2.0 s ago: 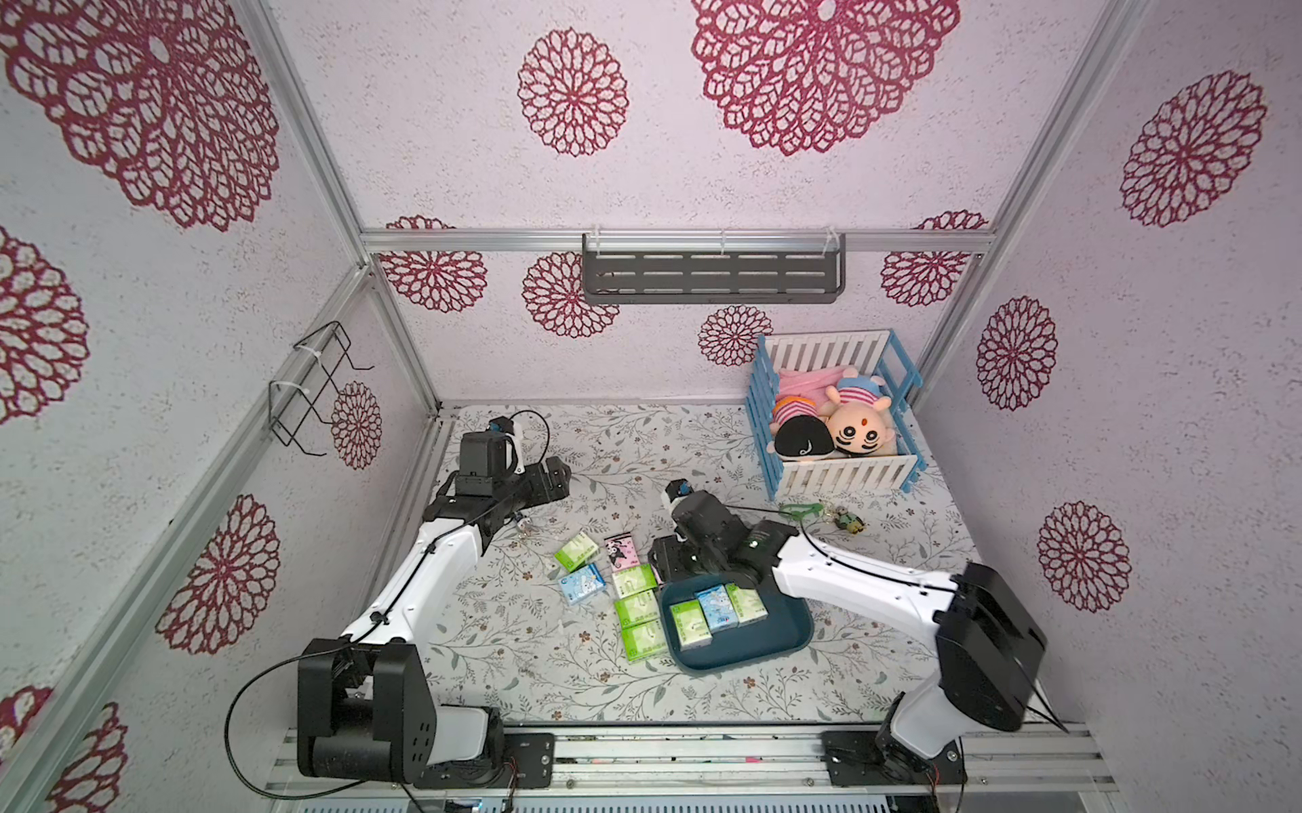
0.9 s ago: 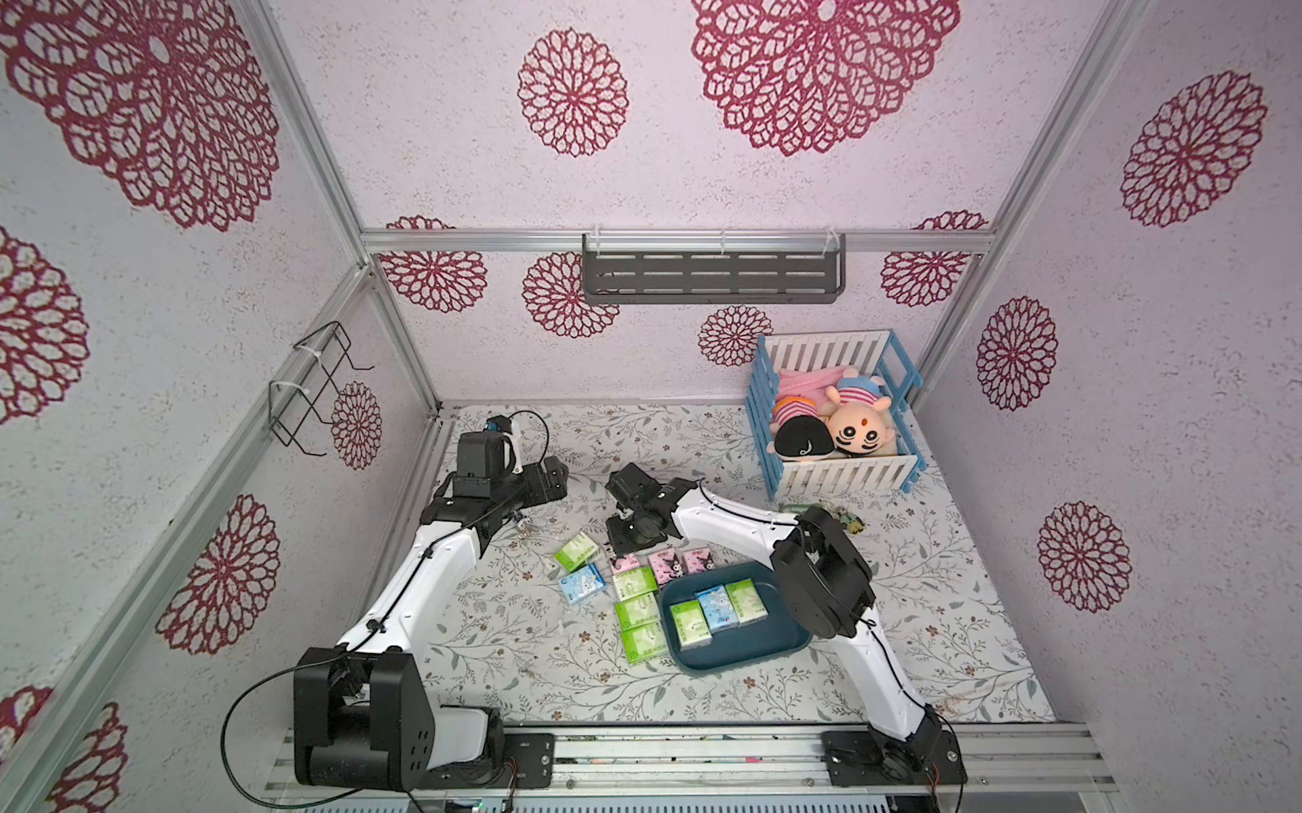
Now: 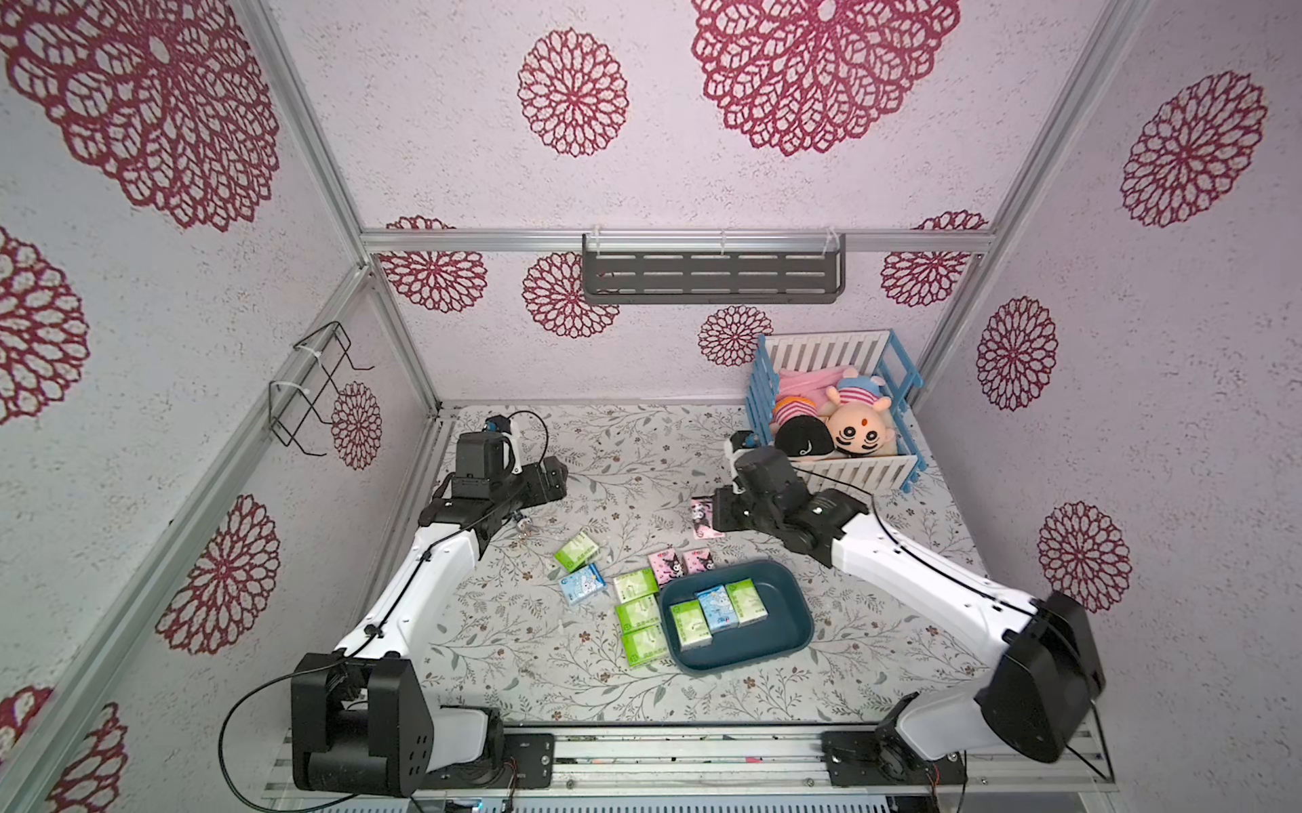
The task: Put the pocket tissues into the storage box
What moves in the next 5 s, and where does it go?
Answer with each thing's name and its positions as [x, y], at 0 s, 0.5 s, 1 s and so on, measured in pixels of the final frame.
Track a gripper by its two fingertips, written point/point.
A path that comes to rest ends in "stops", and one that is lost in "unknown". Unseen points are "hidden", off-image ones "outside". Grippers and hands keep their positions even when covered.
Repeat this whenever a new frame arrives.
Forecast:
pink tissue pack: [706, 516] [773, 581] [777, 587] [774, 598] [773, 602] [772, 602] [771, 602] [770, 599] [769, 596] stops
robot's right gripper: [712, 502]/[714, 502] [781, 565]/[783, 565] [782, 570]/[783, 570] [769, 574]/[775, 573] [762, 572]/[783, 570] [780, 591]/[782, 591] [772, 586]/[777, 586] [774, 602]/[775, 602] [774, 624]/[775, 624] [771, 611]/[778, 612] [755, 613]/[756, 613]

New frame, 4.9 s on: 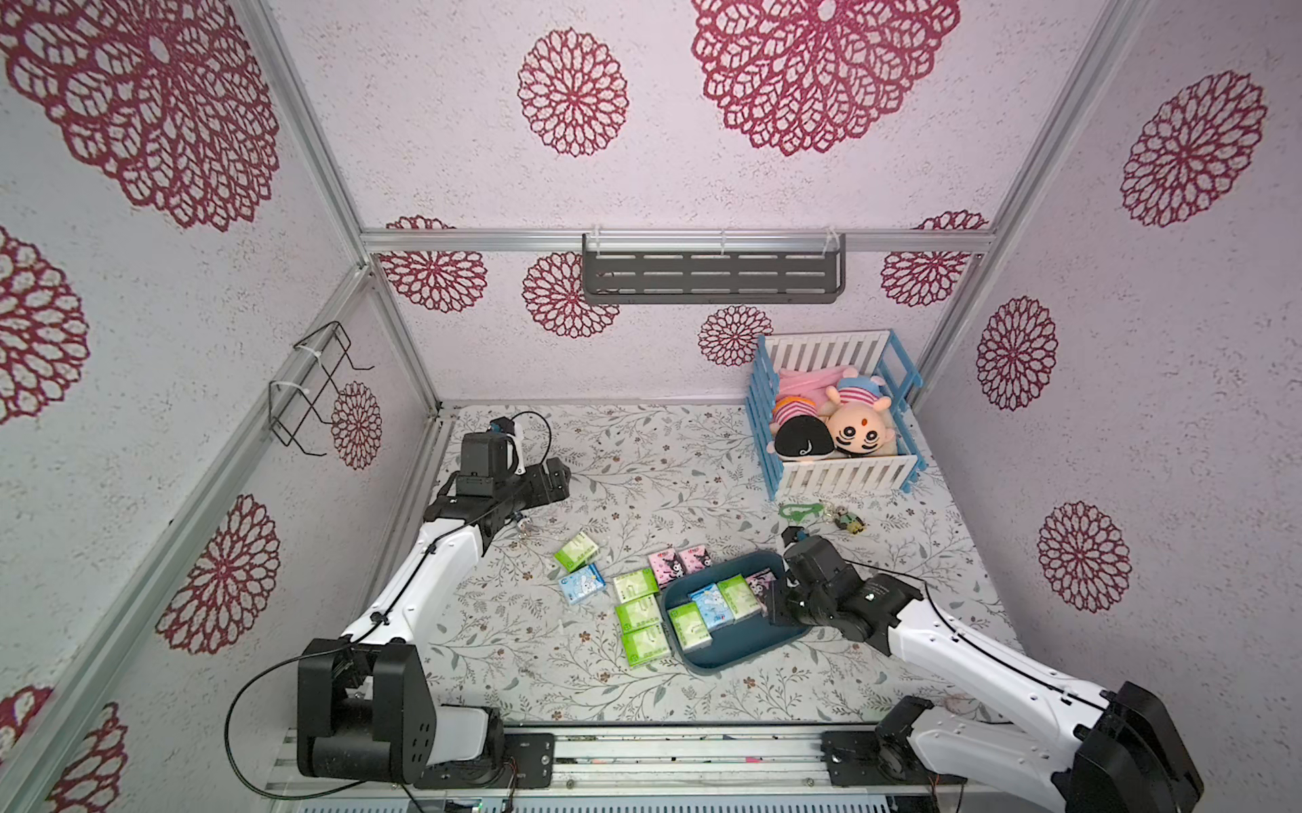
green tissue pack: [576, 551] [576, 551] [576, 551] [576, 551] [576, 551] [574, 549] [570, 548] [568, 550] [595, 536] [665, 537] [716, 596]
robot's left gripper: [524, 484]/[569, 473] [524, 484]/[569, 473] [523, 484]/[568, 473] [523, 484]/[568, 473] [512, 483]/[557, 469] [481, 485]/[526, 465] [473, 494]/[518, 473] [476, 495]/[520, 474] [488, 489]/[535, 471] [531, 481]/[577, 469] [553, 476]/[597, 468]
robot's right gripper: [766, 603]/[770, 603] [727, 650]/[728, 650] [702, 653]/[703, 652] [691, 637]/[699, 634] [647, 596]/[669, 584] [557, 545]/[583, 532] [562, 539]/[591, 525] [572, 539]/[577, 537] [595, 535]/[598, 534] [681, 528]/[683, 528] [740, 598]/[742, 598]

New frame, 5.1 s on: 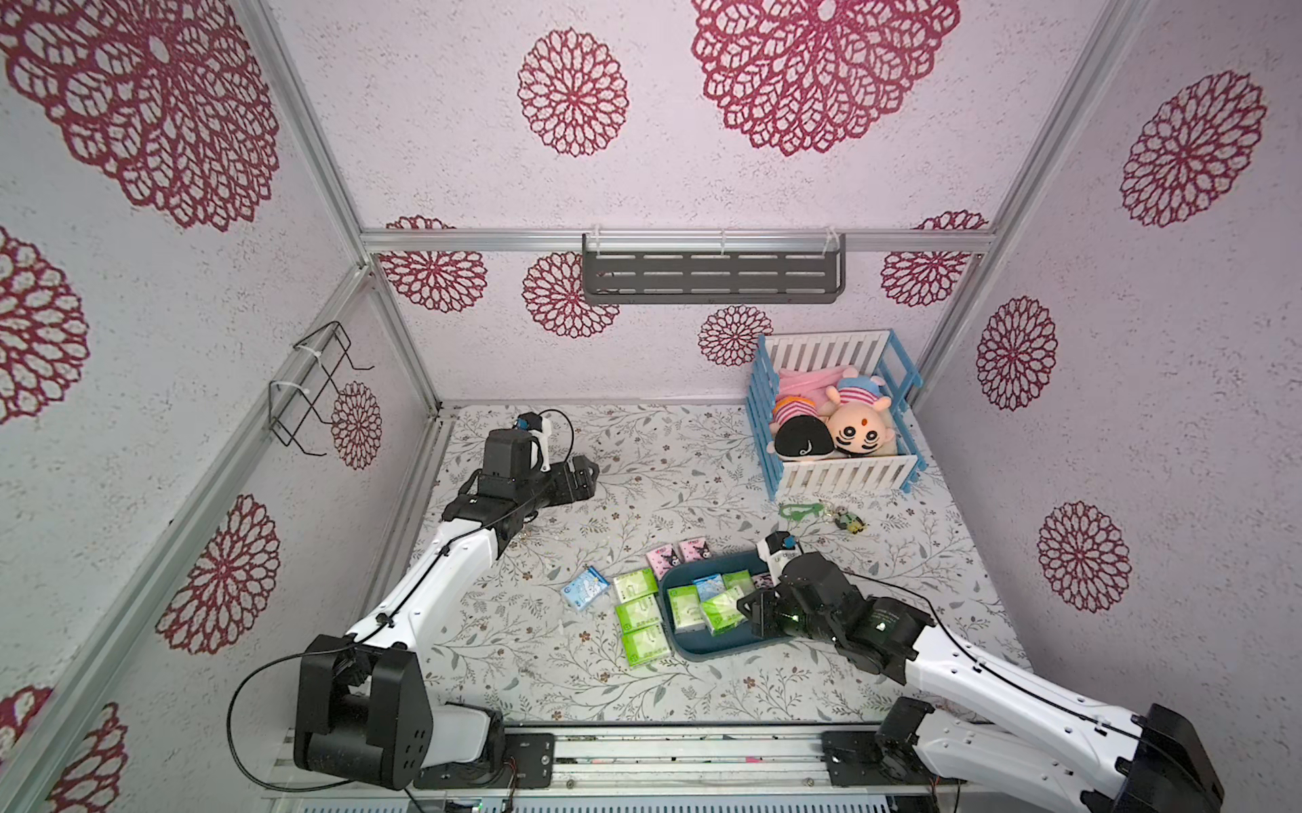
green tissue pack: [724, 608] [714, 630] stops
blue tissue pack: [584, 587] [584, 587] [584, 587] [584, 587] [584, 587] [584, 587] [583, 589] [581, 589] [590, 589] [670, 601] [750, 613]
robot's left gripper: [553, 478]/[598, 469] [550, 476]/[595, 468] [548, 476]/[594, 468] [546, 475]/[592, 468] [533, 476]/[579, 465] [461, 496]/[504, 469] [472, 505]/[512, 477] [473, 505]/[513, 477] [498, 488]/[543, 468] [571, 467]/[615, 462] [585, 461]/[628, 458]
robot's right gripper: [739, 606]/[741, 606] [731, 626]/[733, 626] [714, 628]/[730, 630] [720, 617]/[735, 619] [691, 568]/[722, 565] [590, 558]/[616, 546] [580, 574]/[600, 563] [584, 573]/[587, 572] [594, 560]/[595, 560] [731, 520]/[732, 520] [771, 599]/[772, 599]

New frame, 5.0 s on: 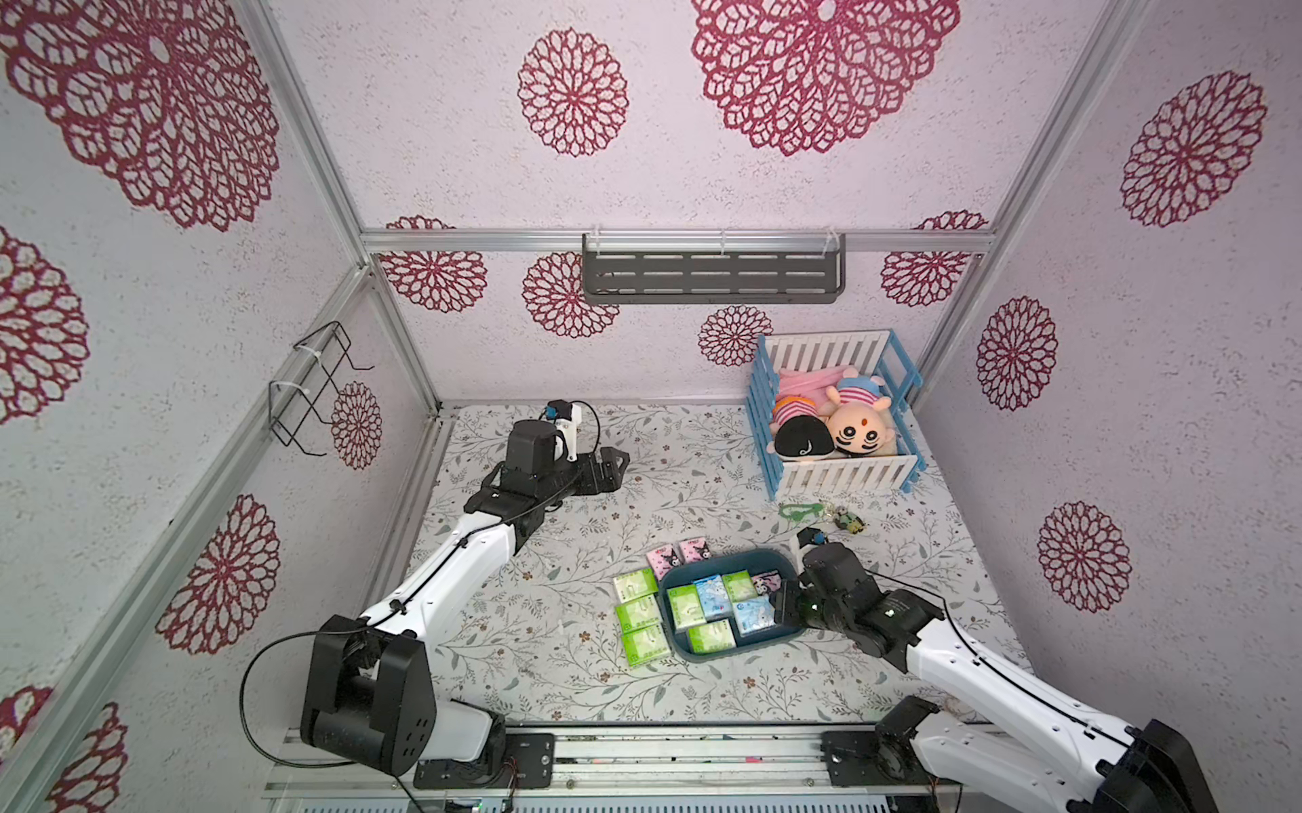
teal storage box: [734, 606] [734, 606] [734, 606] [734, 606] [734, 606] [734, 606] [734, 606] [746, 604] [766, 601] [779, 600] [779, 600]
pink tissue pack: [771, 591] [771, 591] [771, 591] [771, 591] [771, 591] [771, 591] [771, 591] hidden hidden hidden [818, 593]
green tissue pack: [710, 636] [710, 636] [710, 636] [710, 636] [708, 636] [708, 636] [708, 636] [718, 634] [735, 631] [749, 628] [749, 628]
blue tissue pack: [755, 614] [755, 622] [751, 626] [751, 626] [751, 628] [751, 628] [751, 628] [762, 628] [779, 628] [791, 626] [791, 626]
green tissue pack: [686, 606] [686, 606] [686, 606] [686, 606] [686, 606] [686, 606] [686, 606] [697, 604] [715, 600] [728, 596] [728, 596]
blue tissue pack: [712, 596] [712, 596] [712, 596] [712, 596] [712, 596] [712, 596] [712, 596] hidden hidden [757, 591] [757, 591]
green tissue pack: [740, 591] [740, 591] [740, 591] [740, 591] [740, 591] [740, 591] [740, 591] hidden hidden hidden [785, 589]
robot's left gripper: [585, 461]/[628, 458] [580, 463]/[623, 460] [559, 460]/[601, 450] [545, 465]/[586, 453] [542, 468]/[583, 456] [522, 469]/[563, 453] [497, 486]/[538, 465] [501, 486]/[541, 465] [512, 483]/[548, 459] [530, 481]/[567, 460] [522, 483]/[564, 465]
robot's right gripper: [771, 599]/[772, 600] [770, 608]/[772, 608] [755, 606]/[774, 607] [767, 605]/[768, 605] [763, 611]/[769, 611] [711, 536]/[736, 535] [651, 557]/[652, 556] [653, 605]/[654, 605] [684, 593]/[685, 593] [686, 571]/[710, 566] [679, 524]/[706, 520]

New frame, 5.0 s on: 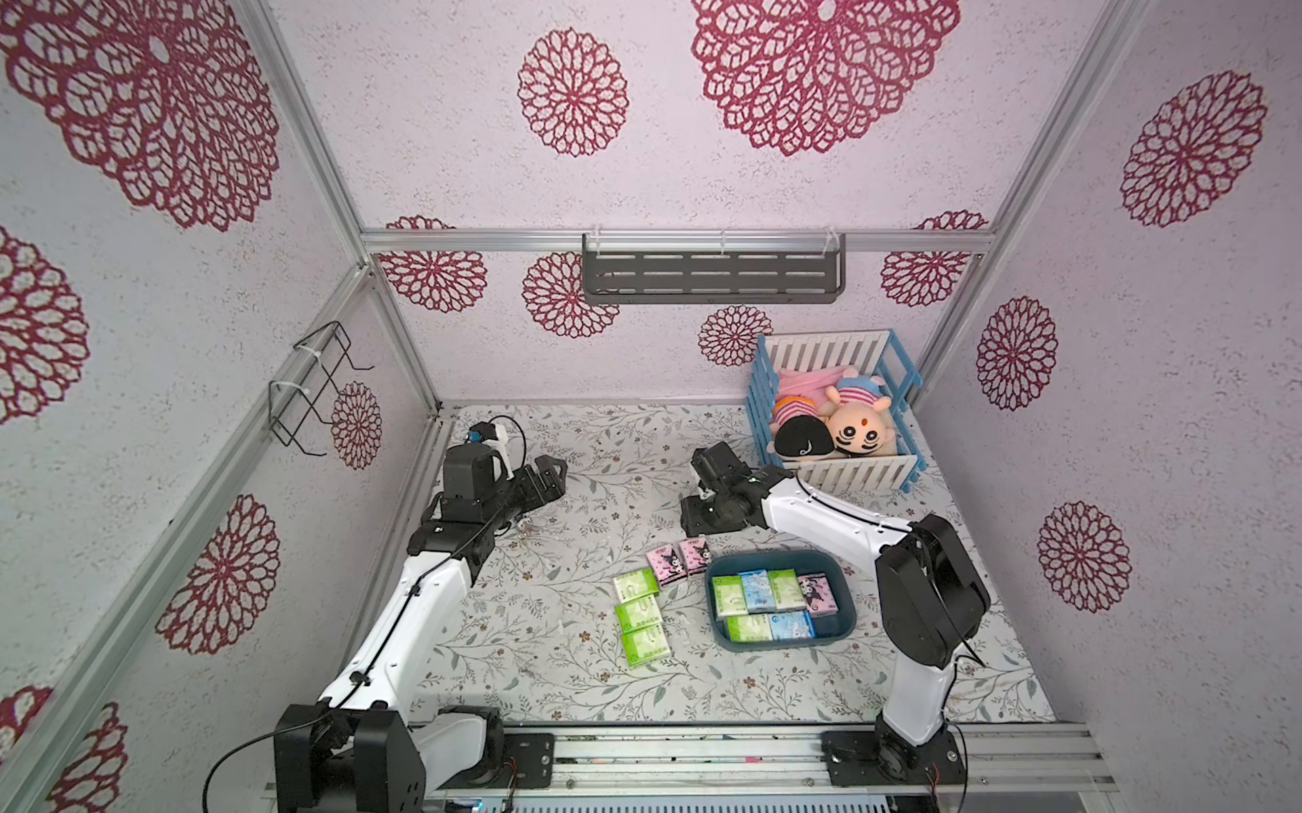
pink tissue pack: [694, 553] [694, 553] [694, 553] [701, 526] [707, 500] [717, 537] [728, 578] stops
robot's left gripper: [522, 483]/[564, 465] [526, 485]/[567, 468] [513, 481]/[557, 464] [506, 481]/[552, 464] [514, 473]/[560, 457] [561, 474]/[606, 470] [572, 479]/[615, 475] [572, 482]/[615, 478] [552, 479]/[596, 471] [532, 478]/[577, 467] [524, 475]/[571, 463]
robot's right gripper: [681, 524]/[707, 520] [686, 534]/[709, 531] [684, 542]/[705, 539] [690, 534]/[694, 533] [703, 484]/[708, 484] [752, 554]/[757, 554] [733, 571]/[738, 572] [720, 565]/[735, 568] [723, 556]/[741, 558] [733, 605]/[734, 605] [717, 617]/[720, 617]

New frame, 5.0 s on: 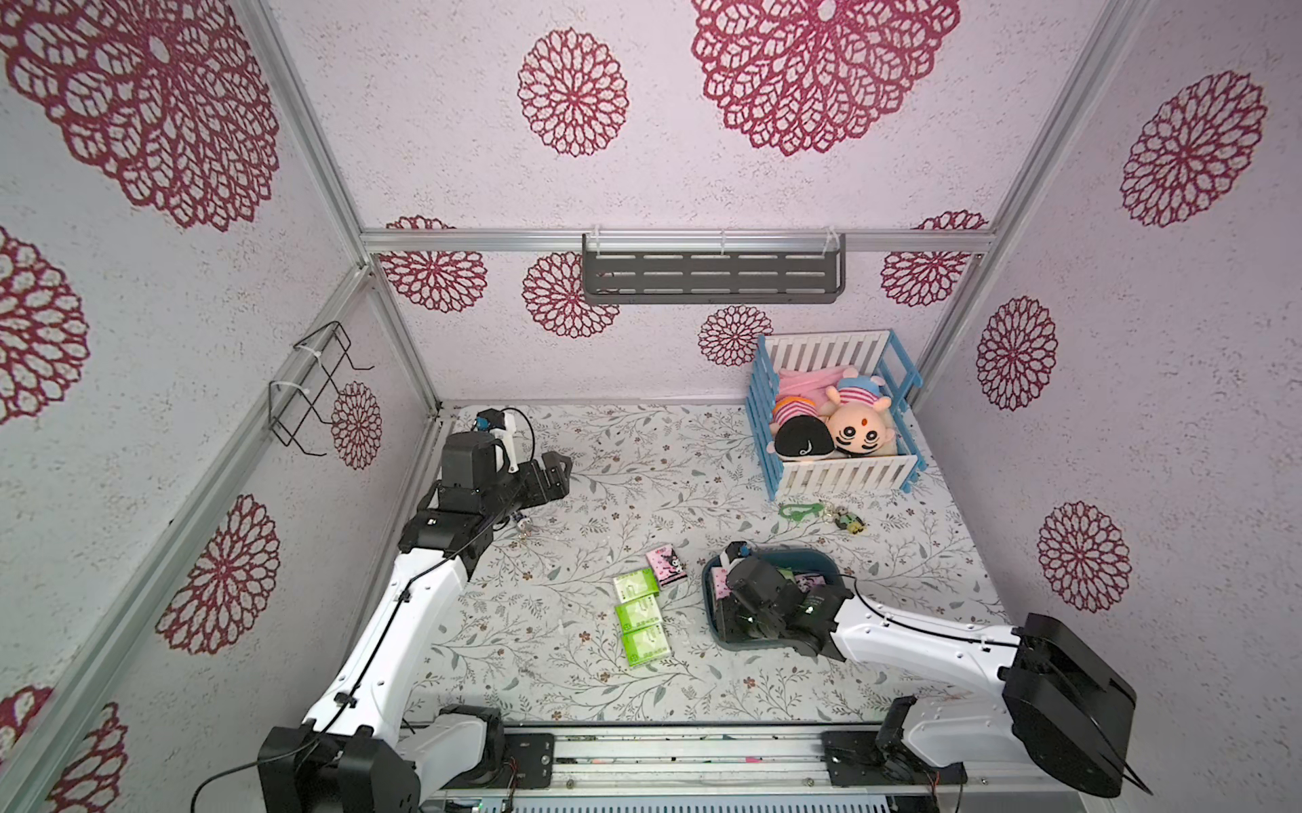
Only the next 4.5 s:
pink tissue pack: [665, 563] [665, 563] [665, 563] [665, 565] [662, 562] [659, 559] [710, 512] [775, 579] [759, 577] [749, 576]
robot's left gripper: [523, 474]/[570, 462] [518, 471]/[566, 459] [514, 479]/[562, 467] [523, 487]/[568, 475] [523, 485]/[568, 473] [515, 486]/[561, 473] [557, 481]/[604, 478] [607, 468]/[647, 468] [610, 476]/[650, 474] [599, 480]/[642, 478]
robot's right gripper: [717, 616]/[720, 616] [680, 557]/[703, 551] [635, 533]/[660, 527] [646, 544]/[672, 536] [649, 557]/[673, 551] [651, 549]/[659, 547] [709, 500]/[717, 500] [774, 569]/[783, 570] [758, 572]/[766, 573] [744, 566]/[756, 566]

